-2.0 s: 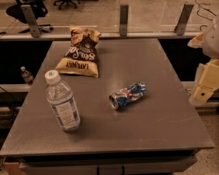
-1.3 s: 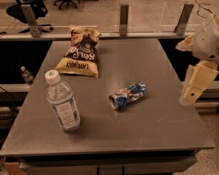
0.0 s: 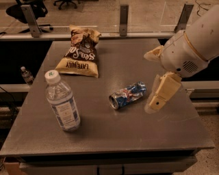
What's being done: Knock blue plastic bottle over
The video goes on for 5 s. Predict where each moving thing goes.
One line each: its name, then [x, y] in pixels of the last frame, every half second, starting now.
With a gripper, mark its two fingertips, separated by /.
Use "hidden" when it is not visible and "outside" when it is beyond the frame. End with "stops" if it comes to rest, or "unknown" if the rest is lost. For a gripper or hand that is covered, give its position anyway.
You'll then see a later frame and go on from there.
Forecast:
clear plastic bottle with blue label: [63, 103] [63, 103] [63, 103] [63, 103] [63, 103] [63, 103] [63, 103] [63, 103] [63, 103] [63, 100] [66, 93]
robot gripper with yellow fingers: [148, 111]/[144, 56] [125, 115]/[126, 57] [95, 121]/[101, 59] [82, 122]/[91, 59] [69, 124]/[81, 59] [68, 128]/[79, 65] [67, 132]/[76, 71] [65, 127]/[72, 74] [57, 115]/[63, 84] [56, 110]/[63, 83] [58, 104]/[65, 76]

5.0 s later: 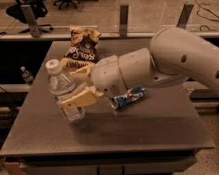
clear plastic bottle with blue label: [66, 93] [67, 79] [57, 81] [51, 90] [56, 97] [59, 100] [59, 105] [59, 104] [58, 104] [62, 117] [63, 121]
robot gripper with yellow fingers: [58, 104]/[65, 76] [61, 90]/[66, 65] [54, 94]/[57, 68] [51, 103]/[52, 77] [57, 110]/[55, 84] [61, 114]/[57, 88] [60, 118]/[56, 92] [60, 118]/[56, 92] [60, 118]/[56, 92] [62, 127]/[55, 81] [68, 129]/[59, 76]

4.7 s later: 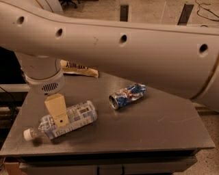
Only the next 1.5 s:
robot gripper with yellow fingers: [63, 130]/[55, 78] [70, 129]/[61, 75] [89, 126]/[77, 72] [113, 126]/[104, 73]

